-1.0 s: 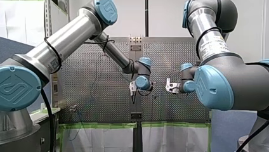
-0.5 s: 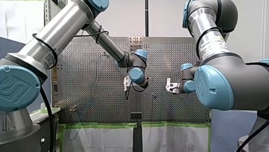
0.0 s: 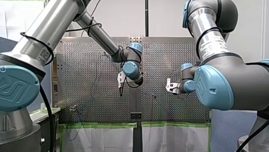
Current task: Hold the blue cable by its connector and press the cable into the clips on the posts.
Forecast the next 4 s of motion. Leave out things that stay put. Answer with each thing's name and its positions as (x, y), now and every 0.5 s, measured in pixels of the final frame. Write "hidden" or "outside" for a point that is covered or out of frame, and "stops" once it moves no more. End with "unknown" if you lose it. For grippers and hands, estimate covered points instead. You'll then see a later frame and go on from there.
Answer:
robot's left gripper: (141, 80) (135, 76) (126, 74) (114, 75) (111, 71) (110, 67) stops
robot's right gripper: (174, 91) (174, 91) (174, 91) (176, 81) (177, 71) stops

